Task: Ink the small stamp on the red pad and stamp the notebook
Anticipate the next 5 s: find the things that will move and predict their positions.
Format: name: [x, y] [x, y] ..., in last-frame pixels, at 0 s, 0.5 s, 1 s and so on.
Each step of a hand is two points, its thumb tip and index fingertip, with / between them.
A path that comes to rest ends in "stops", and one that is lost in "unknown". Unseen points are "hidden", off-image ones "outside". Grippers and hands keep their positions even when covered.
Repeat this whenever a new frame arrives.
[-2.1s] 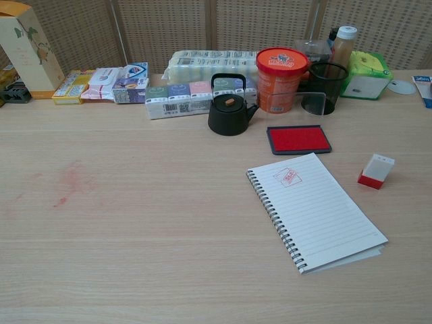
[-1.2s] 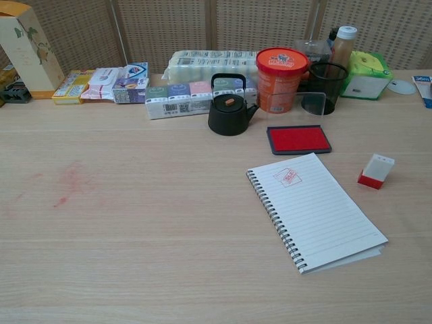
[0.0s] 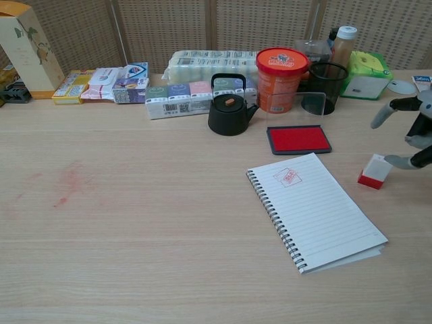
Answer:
small white and red stamp: [376, 171] [376, 171] [376, 171] [376, 171] [376, 171] [375, 171] [373, 170] [360, 160] [333, 139] [305, 123] [289, 121]
grey robot hand: [386, 159]/[373, 126] [378, 161]/[372, 140] [378, 167]/[374, 151] [377, 171]/[373, 157] [377, 169]/[374, 158] [376, 170]/[374, 159] [374, 170]/[371, 159] [362, 160]/[358, 148] [336, 139]/[332, 125] [309, 121]/[302, 108] [294, 121]/[286, 109]

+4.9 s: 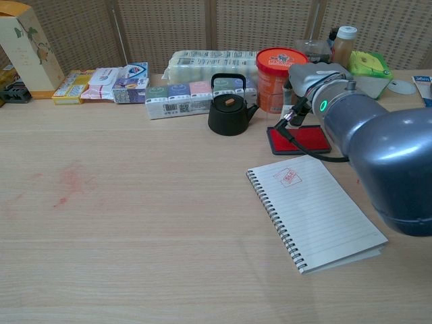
small white and red stamp: [290, 122] [287, 121] [296, 128] [298, 133] [298, 132] [299, 133] [301, 134] [299, 129] [304, 119] [311, 128] [317, 148]
grey robot hand: [294, 121]/[287, 109] [291, 119]/[283, 110] [300, 128]/[293, 116] [302, 134]/[294, 122] [304, 134]/[296, 122] [305, 138]/[298, 124] [307, 142]/[299, 128] [306, 136]/[297, 122] [310, 123]/[302, 109] [318, 132]/[308, 116] [324, 152]/[314, 138]

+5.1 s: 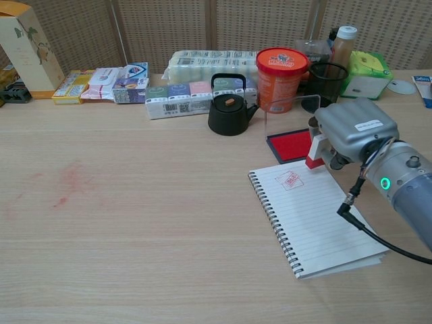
small white and red stamp: [318, 151] [315, 157] [313, 161] [313, 161] [313, 163] [312, 160] [316, 134] [353, 110] [378, 127] [372, 141] [371, 142]
grey robot hand: [325, 155]/[315, 140] [322, 161]/[312, 147] [320, 167]/[311, 153] [319, 169]/[310, 154] [319, 171]/[309, 157] [318, 167]/[309, 153] [321, 141]/[312, 125] [358, 115]/[350, 101] [382, 131]/[375, 119] [378, 146]/[370, 133] [376, 148]/[367, 132]

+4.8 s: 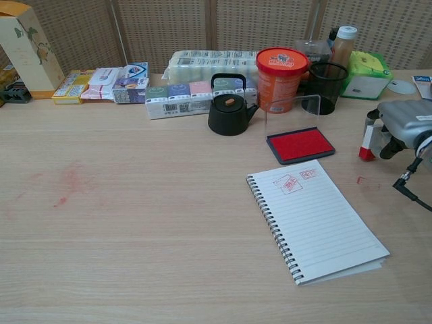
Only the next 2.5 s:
grey robot hand: [375, 148]/[367, 134] [376, 146]/[367, 129] [379, 144]/[370, 125] [381, 121]/[371, 94] [404, 81]/[410, 31] outside

